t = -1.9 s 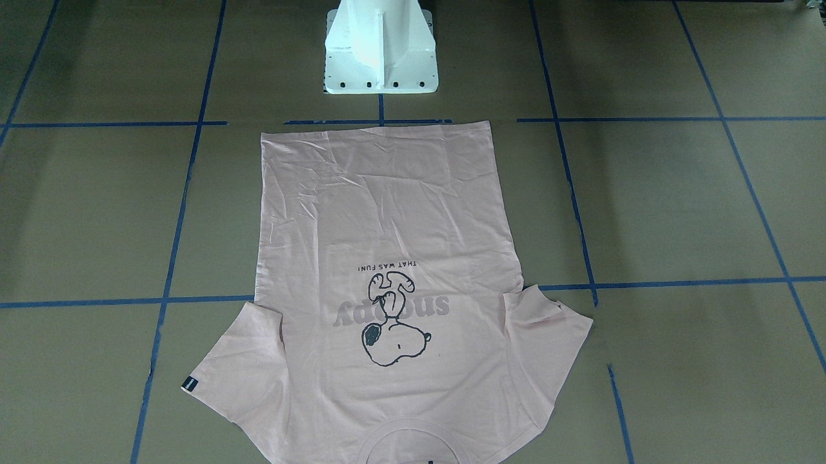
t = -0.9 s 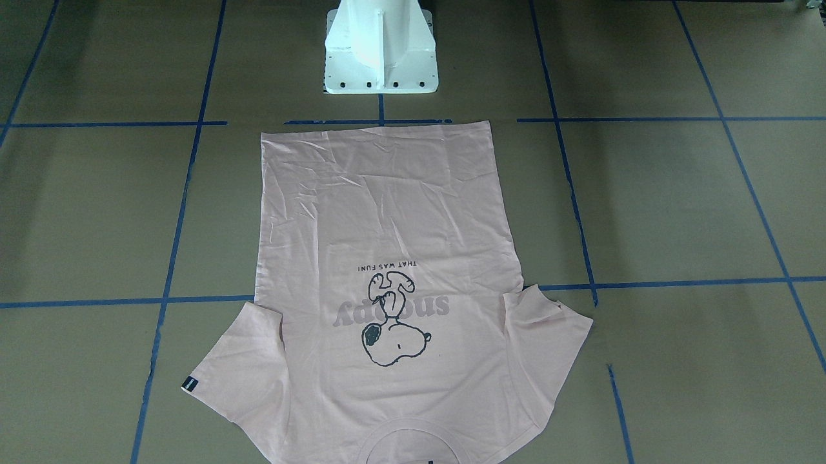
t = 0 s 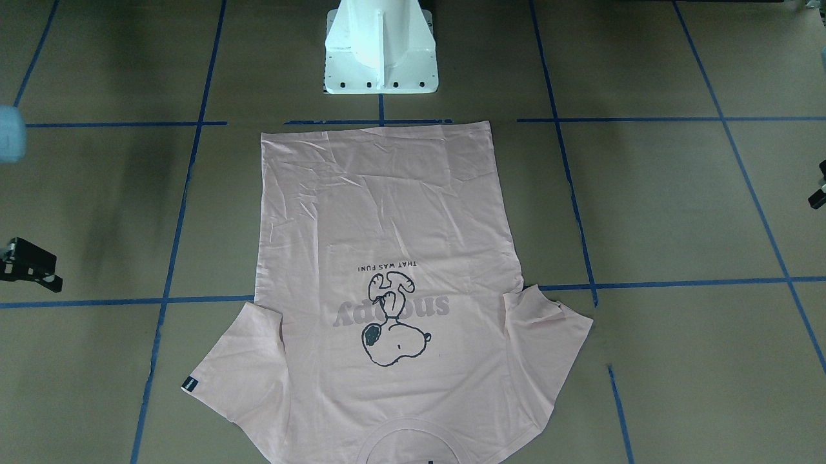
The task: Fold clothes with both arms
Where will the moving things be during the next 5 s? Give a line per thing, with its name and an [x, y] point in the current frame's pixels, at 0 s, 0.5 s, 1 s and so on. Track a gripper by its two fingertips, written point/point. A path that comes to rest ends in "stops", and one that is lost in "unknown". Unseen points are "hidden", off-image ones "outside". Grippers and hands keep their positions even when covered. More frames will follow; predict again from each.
robot's left gripper: outside/[816, 205] [821, 271]/[764, 244] [812, 294]/[752, 272] [799, 307]/[739, 287] [787, 310]/[727, 293] [787, 310]/[727, 293] [786, 310]/[726, 292] [786, 310]/[726, 293] [786, 310]/[726, 292] [786, 309]/[727, 292] [772, 310]/[714, 294]
robot's right gripper: [55, 285]/outside [113, 336]/[55, 354] [181, 363]/[125, 378] [209, 371]/[156, 384] [210, 378]/[159, 389] [213, 379]/[165, 390] [201, 386]/[185, 389] [204, 387]/[203, 388] [251, 370]/[250, 371] [341, 371]/[340, 372] [381, 365]/[359, 373]

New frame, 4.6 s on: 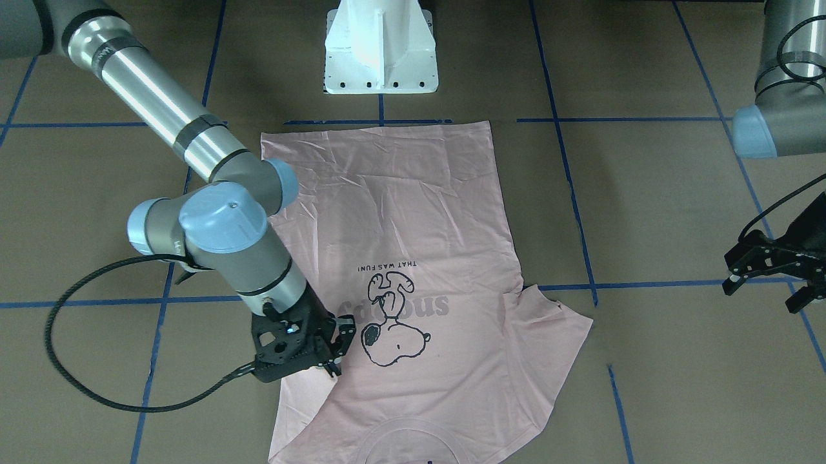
robot's left gripper: [786, 309]/[727, 293] [767, 310]/[710, 294] [708, 314]/[655, 305] [629, 319]/[582, 322] [607, 321]/[565, 325] [596, 323]/[566, 325] [578, 325]/[577, 325] [546, 321]/[546, 321] [478, 336]/[477, 337] [457, 342]/[452, 343] [465, 322]/[428, 326]
robot's right gripper: [355, 371]/[353, 372] [383, 363]/[356, 373] [385, 345]/[332, 358] [280, 325]/[224, 335] [224, 321]/[166, 334] [224, 320]/[167, 334] [227, 319]/[171, 332] [225, 318]/[169, 331] [218, 315]/[162, 328] [215, 312]/[160, 325] [219, 297]/[166, 309]

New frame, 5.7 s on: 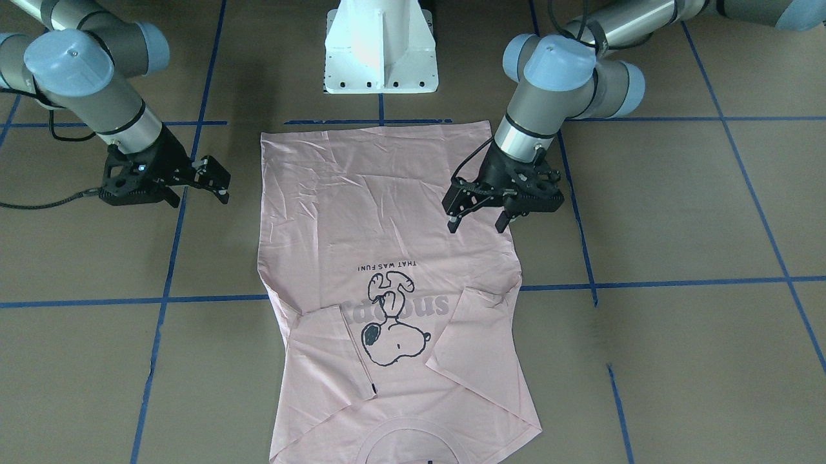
robot's left gripper: [495, 236]/[451, 236] [509, 187]/[466, 185] [509, 184]/[467, 182] [510, 184]/[467, 182] [510, 184]/[468, 183] [510, 184]/[467, 183] [508, 182]/[466, 181] [487, 141]/[449, 146] [493, 124]/[456, 132] [500, 126]/[464, 136] [507, 126]/[471, 136]
robot's right gripper: [228, 203]/[182, 207] [263, 149]/[222, 152] [277, 135]/[236, 137] [281, 132]/[242, 134] [282, 133]/[247, 135] [272, 137]/[262, 138] [267, 137]/[267, 137] stops

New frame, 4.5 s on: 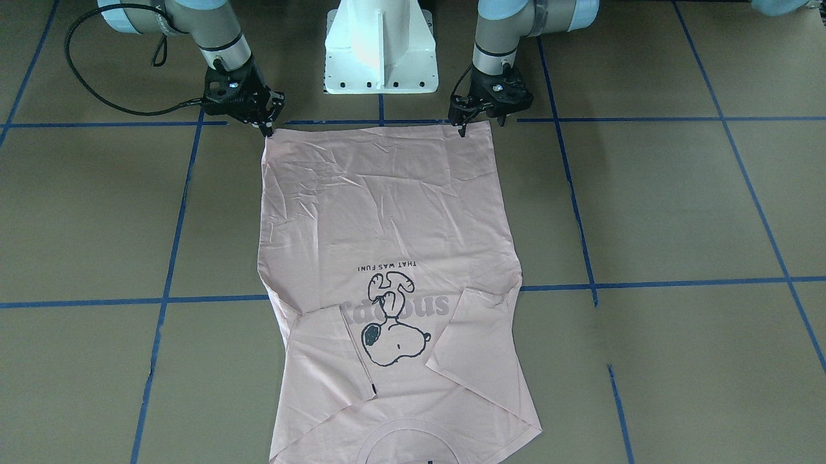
pink Snoopy T-shirt: [391, 304] [391, 304] [391, 304] [391, 304] [391, 304] [388, 295] [375, 250] [374, 242] [373, 239] [373, 254] [373, 269]
robot's left gripper: [499, 126]/[463, 136] [507, 126]/[471, 136] [502, 125]/[470, 133] [486, 130]/[479, 131] [479, 126]/[478, 126] [474, 109]/[473, 109] [474, 68]/[474, 68] [470, 49]/[469, 49] [475, 83]/[474, 83] [484, 139]/[483, 139] [511, 218]/[509, 218]
robot's right gripper: [270, 134]/[269, 134] [270, 134]/[269, 134] [269, 135]/[268, 135] [269, 134]/[268, 134] [266, 132]/[265, 132] [254, 120]/[254, 121] [246, 66]/[245, 66] [253, 56]/[252, 56] [264, 117]/[264, 117] [243, 193]/[242, 194] [237, 256]/[236, 257]

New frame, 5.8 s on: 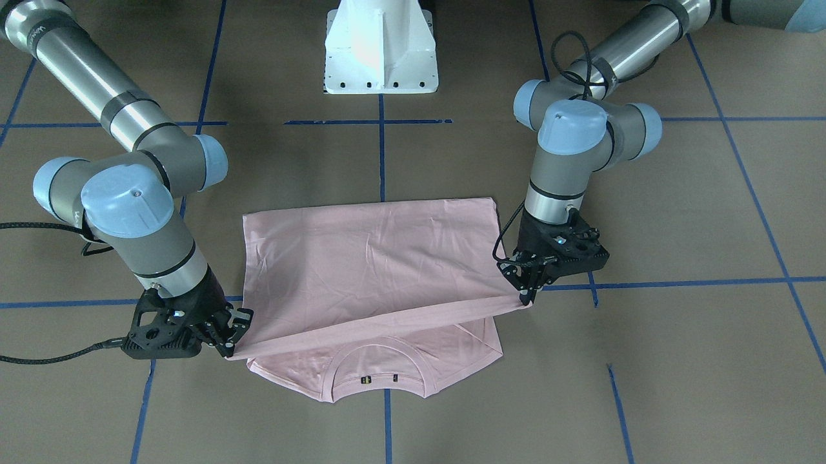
pink Snoopy T-shirt: [374, 291] [372, 300] [372, 301] [372, 302] [372, 302] [372, 303] [372, 303] [372, 303] [372, 303] [372, 303] [356, 282]
robot's left gripper: [525, 300]/[525, 300] [525, 320]/[524, 321] [529, 327]/[528, 327] [518, 329]/[518, 329] [525, 327]/[507, 331] [539, 318]/[492, 327] [534, 311]/[486, 320] stops
robot's right gripper: [232, 350]/[231, 350] [223, 370]/[222, 370] [220, 373]/[219, 373] [229, 373]/[227, 373] [242, 369]/[213, 370] [254, 319]/[203, 321] [261, 246]/[215, 245] [274, 230]/[230, 229] [272, 230]/[231, 229] [261, 231]/[244, 231] [245, 220]/[244, 220]

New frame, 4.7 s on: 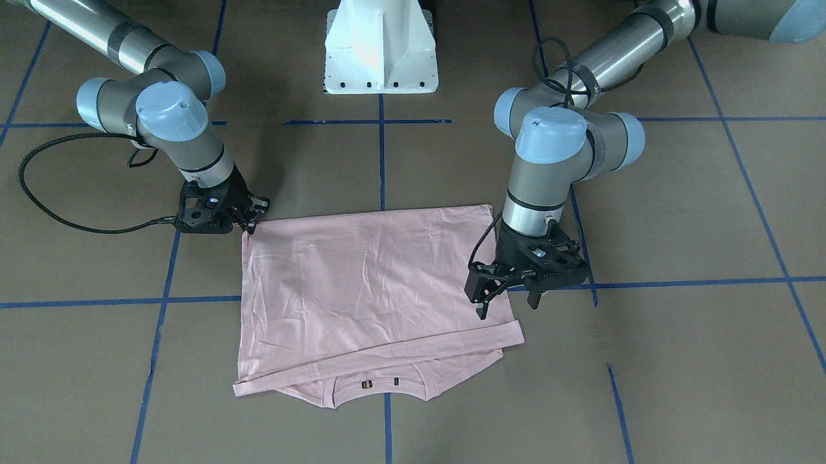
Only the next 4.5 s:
pink Snoopy T-shirt: [372, 303] [343, 264] [313, 225] [301, 209] stops
robot's left gripper: [529, 308]/[482, 316] [529, 306]/[481, 315] [529, 297]/[482, 305] [518, 283]/[472, 290] [473, 223]/[431, 232] [453, 185]/[417, 200] [453, 183]/[421, 198] [450, 180]/[420, 194] [442, 179]/[422, 188] [434, 178]/[429, 180]
robot's right gripper: [252, 231]/[251, 230] [236, 191]/[235, 191] [240, 116]/[239, 116] [265, 77]/[251, 79] [283, 80]/[244, 86] [281, 102]/[241, 109] [280, 108]/[238, 114] stops

